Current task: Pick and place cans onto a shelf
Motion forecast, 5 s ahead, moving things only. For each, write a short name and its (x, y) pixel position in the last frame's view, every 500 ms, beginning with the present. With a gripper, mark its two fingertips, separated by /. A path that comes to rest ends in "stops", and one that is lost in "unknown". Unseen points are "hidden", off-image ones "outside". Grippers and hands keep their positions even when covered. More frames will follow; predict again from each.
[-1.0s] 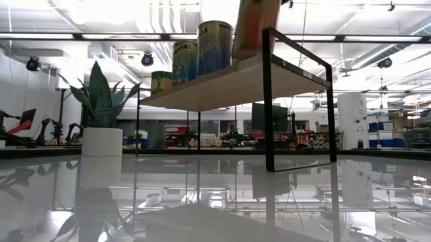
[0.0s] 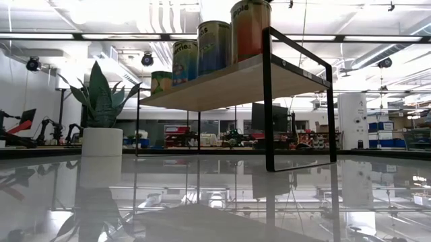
robot's left gripper: outside outside outside outside outside (76, 1)/(76, 1) (83, 30)/(83, 30) stops
robot's right gripper: (250, 3)/(252, 15) outside outside outside outside outside/(349, 11) (351, 42)/(340, 50) (347, 47)/(339, 54) stops

